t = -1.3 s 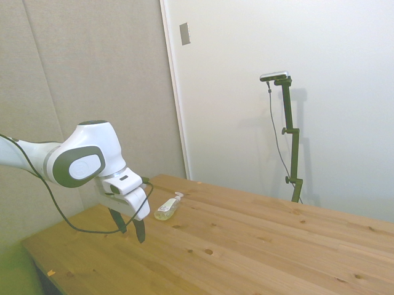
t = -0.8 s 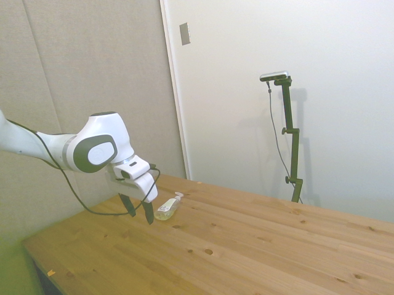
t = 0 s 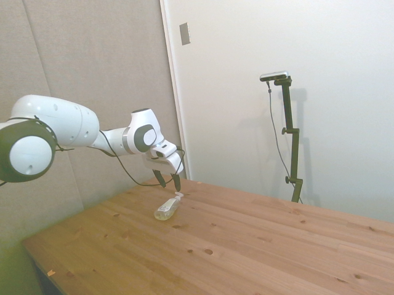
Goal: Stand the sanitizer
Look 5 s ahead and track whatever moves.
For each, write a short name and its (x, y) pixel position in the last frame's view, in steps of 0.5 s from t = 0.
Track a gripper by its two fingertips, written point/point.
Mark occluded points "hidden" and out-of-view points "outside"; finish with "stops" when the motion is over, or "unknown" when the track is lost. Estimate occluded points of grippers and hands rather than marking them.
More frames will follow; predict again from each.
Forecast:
clear sanitizer pump bottle: (168, 208) (168, 208) (168, 208) (168, 208) (169, 209) (177, 204) (193, 193) (205, 188) (210, 189) (215, 189) (218, 189)
gripper: (178, 189)/(165, 185) (188, 195)/(176, 192) (188, 199)/(176, 196) (186, 203)/(173, 200) (186, 205)/(178, 202) (191, 197)/(188, 196) (205, 178)/(202, 177) (213, 174)/(212, 173) (218, 170)/(217, 169) (218, 170)/(217, 169) (221, 175)/(219, 174)

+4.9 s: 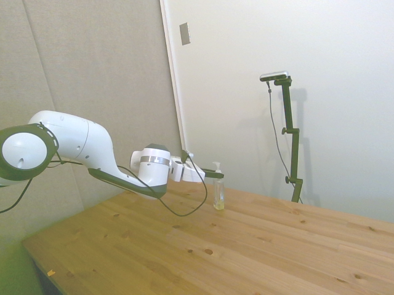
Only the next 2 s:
gripper: (220, 175)/(219, 174) (221, 175)/(220, 174) (218, 179)/(215, 176) (210, 187)/(204, 181) (186, 198)/(177, 191)

